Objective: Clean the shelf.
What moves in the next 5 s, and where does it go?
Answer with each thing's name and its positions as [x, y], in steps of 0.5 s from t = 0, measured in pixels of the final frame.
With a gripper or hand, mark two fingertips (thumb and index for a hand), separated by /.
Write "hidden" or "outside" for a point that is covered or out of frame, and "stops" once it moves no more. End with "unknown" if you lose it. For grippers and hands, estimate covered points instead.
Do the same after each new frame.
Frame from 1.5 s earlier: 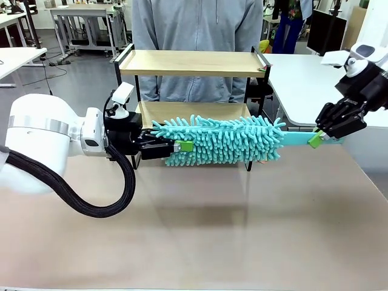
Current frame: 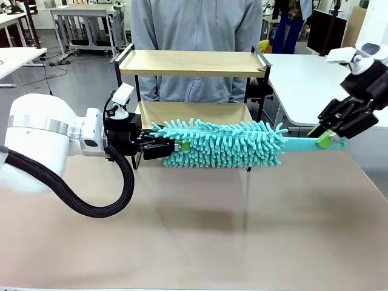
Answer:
turquoise microfiber duster: [239, 144] [240, 145] [240, 145] [234, 126] [195, 44] [112, 12] [50, 30] [35, 63] [36, 68] [36, 73] [36, 73]
robot's left gripper: [192, 146]/[192, 142] [192, 146]/[193, 143] [192, 146]/[193, 143] [189, 127]/[189, 124] [153, 43]/[151, 42] [76, 11]/[72, 10] [14, 36]/[8, 37] [12, 71]/[5, 71] [21, 78]/[15, 79] stops
robot's right gripper: [311, 135]/[323, 143] [353, 87]/[366, 92] outside [383, 70]/outside stops

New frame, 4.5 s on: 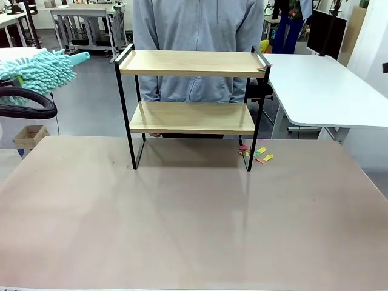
turquoise microfiber duster: [36, 73] [36, 73] [36, 73] [36, 73] [36, 74] [35, 75] [38, 76] [40, 76] [35, 77] [25, 81] hidden
human hand: [159, 130]/[158, 136] [159, 130]/[158, 136] [81, 105]/[87, 115] [75, 89]/[83, 99] [69, 73]/[78, 84] [63, 57]/[73, 68] [66, 57]/[76, 69] [69, 57]/[79, 70] [62, 61]/[72, 72] [90, 83]/[97, 91] [150, 107]/[152, 114]
robot's left gripper: [20, 79]/[14, 80] [20, 79]/[14, 80] [20, 79]/[14, 80] [20, 79]/[14, 80] [24, 79]/[11, 80] [20, 72]/outside outside outside outside stops

